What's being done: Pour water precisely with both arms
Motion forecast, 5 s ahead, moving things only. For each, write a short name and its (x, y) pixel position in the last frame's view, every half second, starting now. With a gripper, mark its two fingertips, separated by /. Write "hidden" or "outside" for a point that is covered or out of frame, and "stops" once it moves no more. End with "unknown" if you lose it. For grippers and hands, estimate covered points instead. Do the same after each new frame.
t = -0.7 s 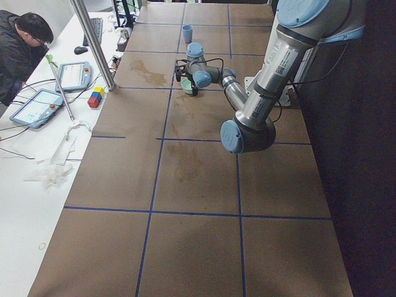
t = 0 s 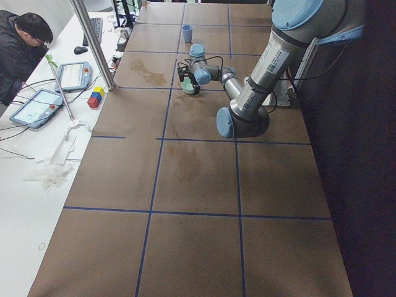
light green bowl: (189, 86) (189, 86) (189, 86) (186, 89) (182, 93) (180, 103) (180, 128) (181, 145) hidden hidden hidden
robot's left gripper: (196, 95)/(193, 85) (194, 93)/(194, 91) (194, 92)/(194, 92) (192, 92)/(192, 91) (188, 96)/(188, 96) (182, 113)/(182, 112) (181, 138)/(181, 138) (182, 159)/(182, 158) (181, 175)/(181, 174) (180, 179)/(180, 178) (178, 179)/(178, 178)

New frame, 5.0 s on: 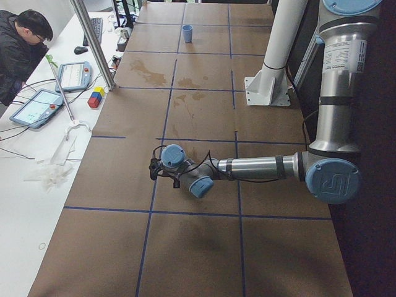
robot's left gripper: (178, 179)/(178, 178) (179, 178)/(179, 178) (181, 178)/(181, 177) (183, 178)/(183, 177) (182, 179)/(182, 172) (178, 179)/(180, 162) (169, 187)/(173, 169) (160, 201)/(168, 182) (172, 215)/(177, 193) (179, 222)/(183, 199) (181, 223)/(185, 200)

